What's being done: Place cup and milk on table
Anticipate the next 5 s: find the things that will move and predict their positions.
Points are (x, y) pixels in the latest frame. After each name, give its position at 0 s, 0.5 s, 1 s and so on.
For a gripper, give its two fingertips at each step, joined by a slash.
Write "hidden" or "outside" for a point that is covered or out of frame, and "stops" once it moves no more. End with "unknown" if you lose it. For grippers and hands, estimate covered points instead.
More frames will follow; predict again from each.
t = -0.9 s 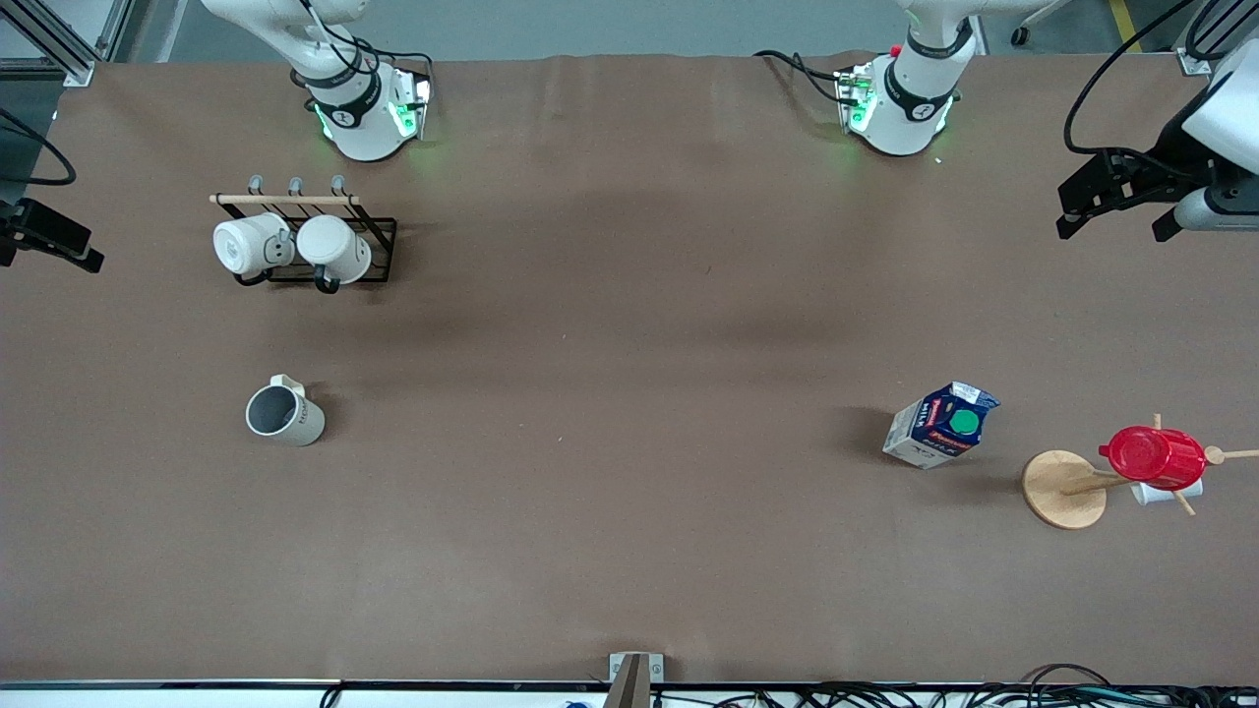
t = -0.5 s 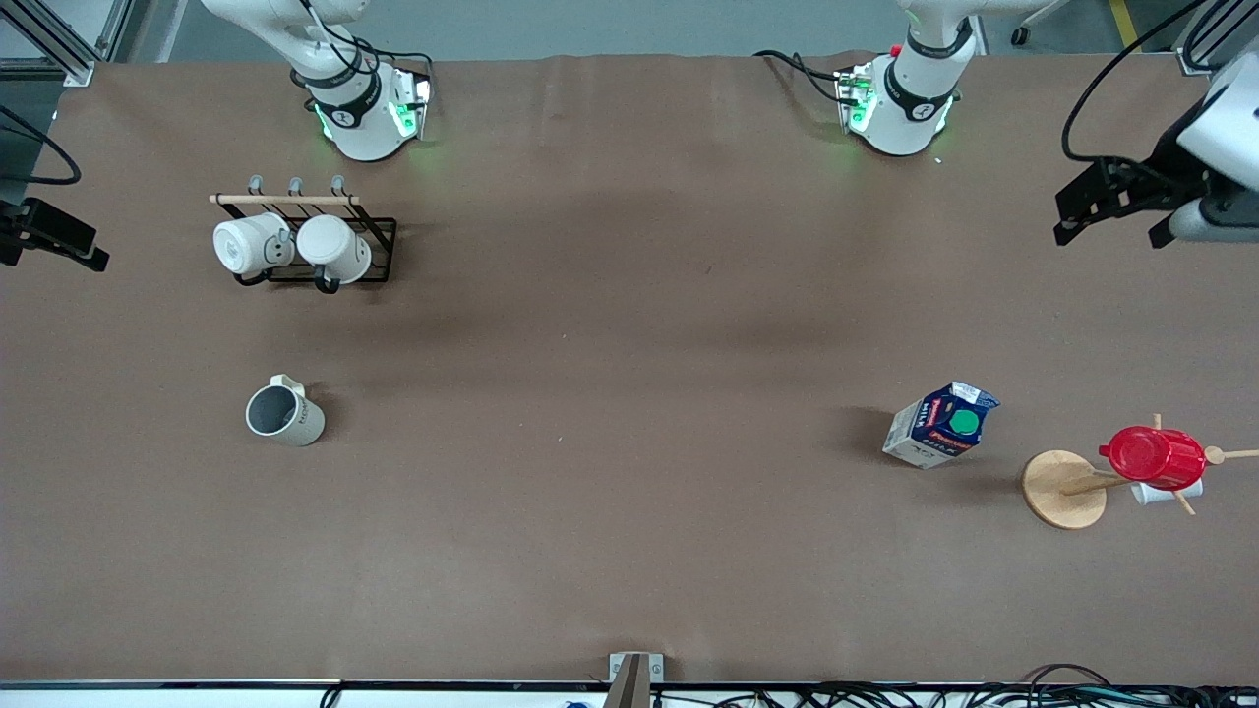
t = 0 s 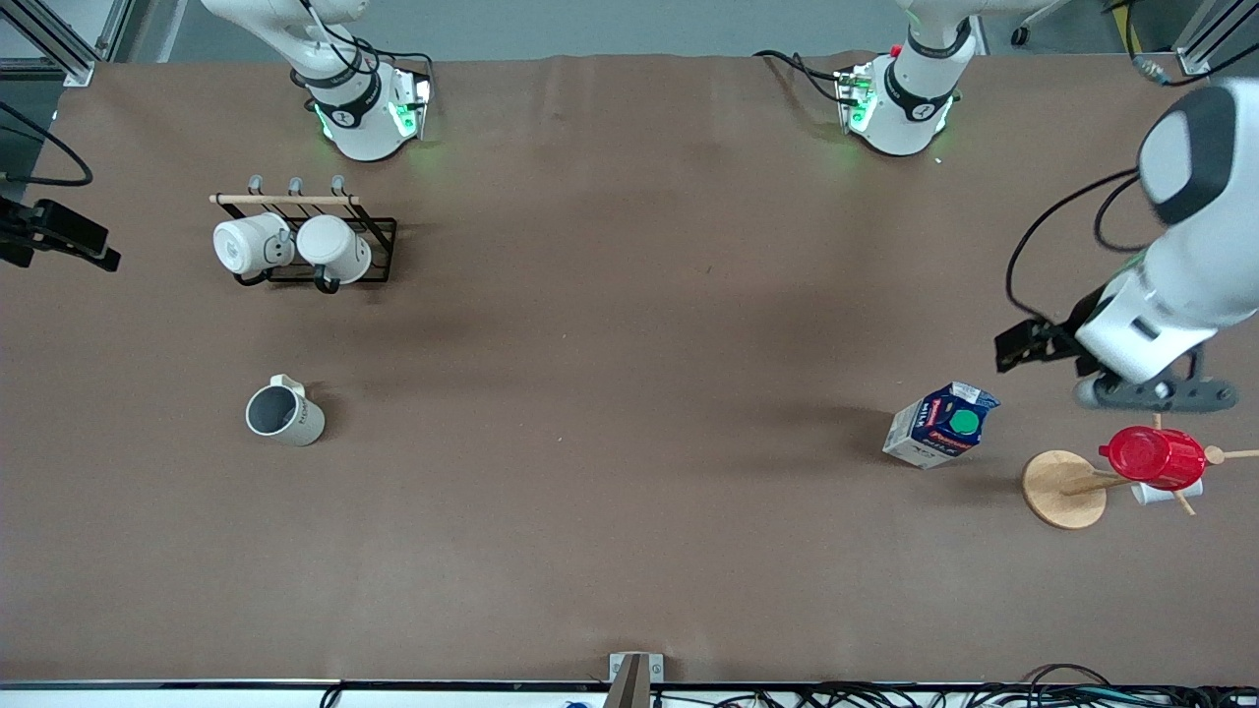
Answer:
grey mug: (285, 411) (285, 411) (285, 411) (287, 411) (296, 403) (350, 387) (487, 382) (554, 387) (576, 380) stops
blue and white milk carton: (940, 425) (940, 425) (940, 425) (939, 425) (942, 430) (937, 431) (936, 427) (902, 418) (830, 401) (743, 385) (679, 374)
robot's left gripper: (1003, 365)/(1077, 368) (963, 400)/(1030, 405) (942, 409)/(1004, 415) (943, 413)/(987, 418) (954, 418)/(979, 421) (948, 420)/(973, 423) (952, 416)/(979, 420) (915, 406)/(942, 408) (837, 387)/(863, 386) (738, 367)/(763, 363) (663, 357)/(686, 351)
robot's right gripper: (35, 261)/(115, 265) (148, 365)/(213, 354) (207, 421)/(265, 403) (241, 425)/(289, 408) (269, 417)/(276, 414) (314, 396)/(317, 395) (456, 383)/(459, 384) (531, 390)/(533, 390) (552, 381)/(555, 381) (547, 377)/(570, 378) (465, 373)/(522, 382)

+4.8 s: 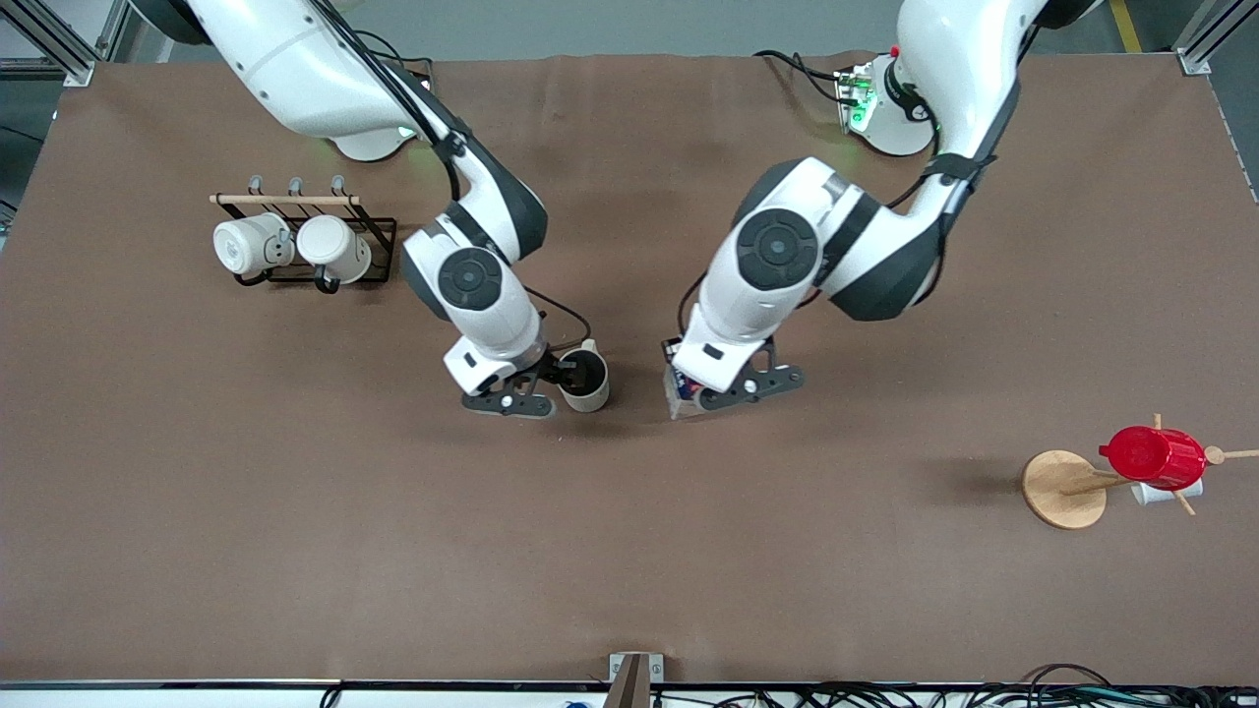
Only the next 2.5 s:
blue and white milk carton: (692, 378) (659, 368) (643, 364) stops
robot's left gripper: (693, 363)/(717, 357) (643, 352)/(665, 347) (623, 358)/(676, 344) (722, 376)/(793, 364) (954, 307)/(1042, 298) (1006, 238)/(1094, 237)
robot's right gripper: (522, 382)/(567, 386) (341, 353)/(406, 371) (127, 325)/(197, 341) (50, 269)/(128, 281) (20, 242)/(104, 254) (24, 250)/(107, 262)

